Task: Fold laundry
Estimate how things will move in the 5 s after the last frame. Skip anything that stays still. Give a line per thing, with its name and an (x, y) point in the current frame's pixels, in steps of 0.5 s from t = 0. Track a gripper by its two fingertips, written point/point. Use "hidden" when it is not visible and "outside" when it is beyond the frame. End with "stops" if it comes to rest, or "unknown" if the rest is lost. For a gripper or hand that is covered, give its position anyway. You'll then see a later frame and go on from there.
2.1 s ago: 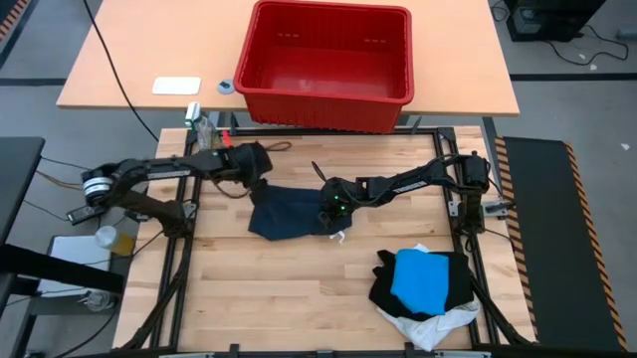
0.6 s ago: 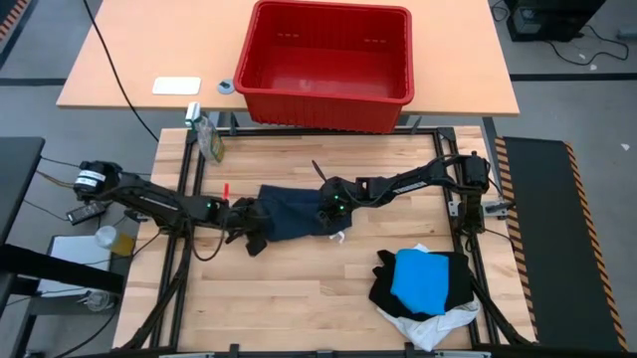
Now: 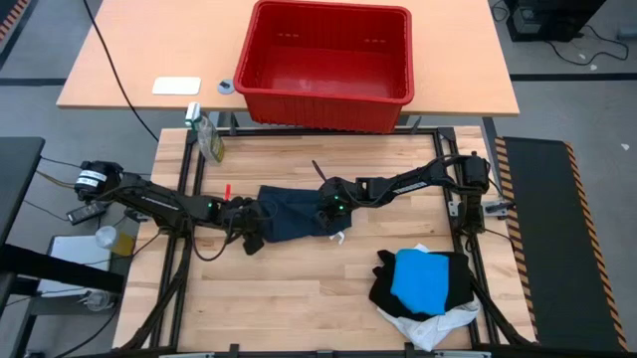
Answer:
robot's left gripper: (259, 226)/(262, 233) (268, 233)/(268, 234) (266, 235)/(266, 235) (254, 244)/(254, 244) (256, 240)/(256, 240) (246, 239)/(246, 239) (244, 232)/(248, 238) (246, 219)/(249, 229) (257, 203)/(259, 212) (259, 206)/(259, 215) (258, 209)/(259, 217)
robot's right gripper: (311, 221)/(318, 214) (311, 220)/(318, 214) (311, 221)/(318, 214) (315, 200)/(323, 192) (301, 219)/(303, 206) (303, 214)/(308, 203) (303, 216)/(308, 204) (301, 223)/(306, 211) (306, 218)/(310, 207) (320, 215)/(322, 204) (319, 216)/(322, 205)

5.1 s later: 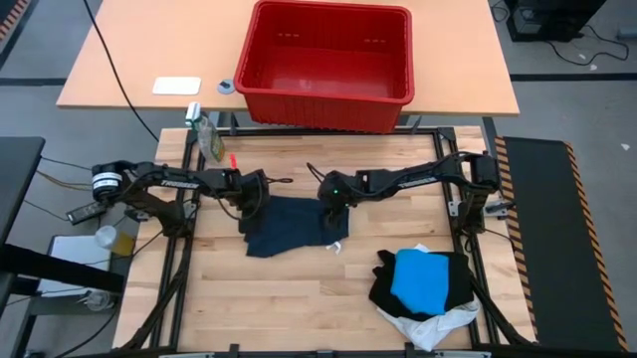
navy blue shorts: (295, 224) (294, 223) (294, 222) (294, 222) (295, 221) (295, 221) (296, 220) (296, 216) (296, 212) (296, 207) (296, 203)
robot's left gripper: (259, 210)/(259, 217) (258, 212)/(258, 213) (263, 206)/(263, 211) (262, 207)/(263, 213) (264, 208)/(264, 209) (274, 200)/(274, 200) (275, 196)/(275, 196) (285, 186)/(285, 186) (268, 182)/(268, 182) (274, 177)/(274, 178) (274, 168)/(274, 169)
robot's right gripper: (319, 216)/(322, 205) (318, 215)/(321, 204) (316, 213)/(319, 203) (314, 211)/(317, 201) (319, 209)/(322, 198) (329, 208)/(332, 197) stops

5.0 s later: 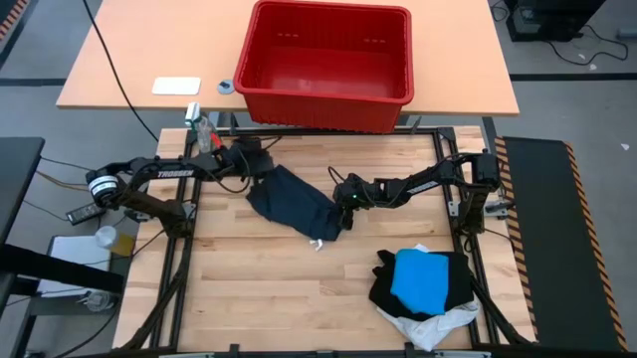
robot's left gripper: (274, 168)/(274, 169) (272, 162)/(276, 173) (264, 193)/(265, 201) (267, 192)/(269, 199) (267, 193)/(268, 195) (260, 193)/(261, 194) (249, 189)/(249, 190) (241, 184)/(245, 193) (280, 211)/(281, 222) (286, 202)/(290, 213) (285, 204)/(290, 214)

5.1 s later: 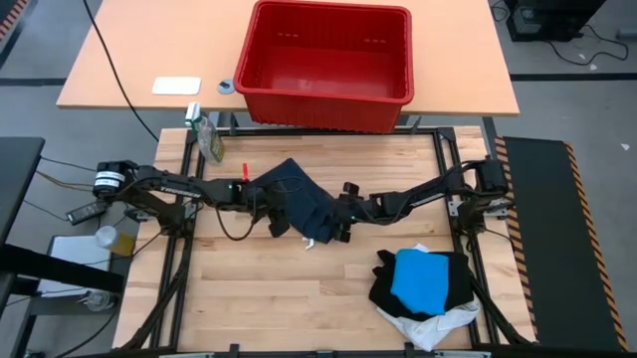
navy blue shorts: (298, 200) (298, 200) (301, 202) (305, 205) (306, 206) (306, 206) (306, 207) (307, 209) stops
robot's left gripper: (285, 204)/(290, 214) (285, 204)/(290, 214) (281, 201)/(286, 211) (282, 203)/(286, 214) (297, 190)/(300, 197) (294, 190)/(298, 198) (295, 192)/(298, 200) (295, 193)/(298, 201) (296, 196)/(300, 204) (288, 195)/(291, 203) (288, 212)/(289, 220)
robot's right gripper: (326, 218)/(329, 206) (324, 216)/(324, 214) (331, 214)/(332, 214) (338, 221)/(339, 221) (339, 224)/(340, 223) (343, 227)/(344, 226) (350, 230)/(351, 229) (359, 237)/(364, 227) (342, 218)/(348, 205) (329, 228)/(333, 217) (333, 229)/(334, 217)

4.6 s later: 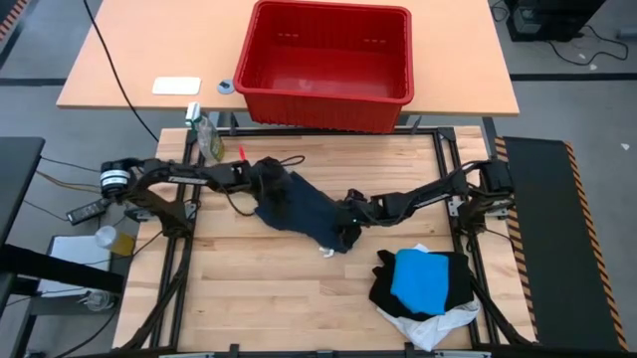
navy blue shorts: (308, 212) (308, 212) (308, 211) (308, 211) (312, 220) (314, 225) stops
robot's left gripper: (289, 193)/(292, 201) (283, 216)/(284, 225) (301, 235)/(302, 245) (282, 238)/(283, 248) (281, 228)/(282, 238) (285, 212)/(286, 222) (290, 253)/(286, 264) (300, 258)/(288, 275) (301, 250)/(291, 266) (304, 249)/(293, 265) (310, 255)/(299, 270)
robot's right gripper: (331, 228)/(334, 216) (329, 226)/(331, 214) (340, 228)/(341, 216) (342, 221)/(345, 210) (347, 216)/(351, 206) (338, 250)/(341, 241) (329, 237)/(332, 226) (321, 243)/(329, 228) stops

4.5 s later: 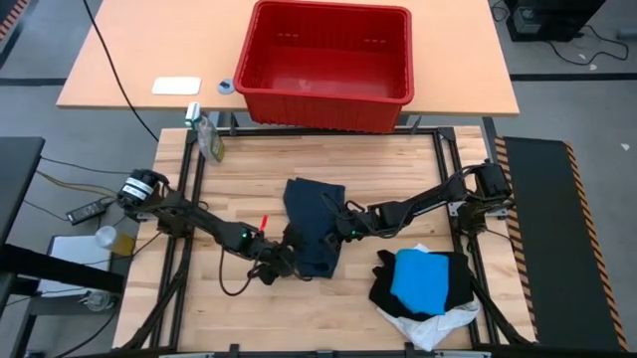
navy blue shorts: (315, 227) (313, 229) (311, 232) (306, 236) (299, 242) (297, 244) (296, 245) (301, 243) stops
robot's left gripper: (304, 249)/(293, 265) (310, 255)/(299, 270) (307, 264)/(306, 265) (302, 266)/(302, 267) (289, 276)/(289, 277) (287, 278)/(287, 279) (286, 273)/(286, 274) (283, 246)/(284, 247) (287, 230)/(288, 231) (286, 221)/(291, 230) (293, 242)/(296, 257)
robot's right gripper: (318, 241)/(328, 232) (318, 241)/(328, 232) (319, 242)/(328, 233) (320, 232)/(324, 218) (319, 252)/(318, 237) (308, 250)/(307, 234) (311, 261)/(310, 246) (317, 265)/(315, 251) (318, 268)/(316, 255) (318, 266)/(316, 254) (316, 262)/(315, 250)

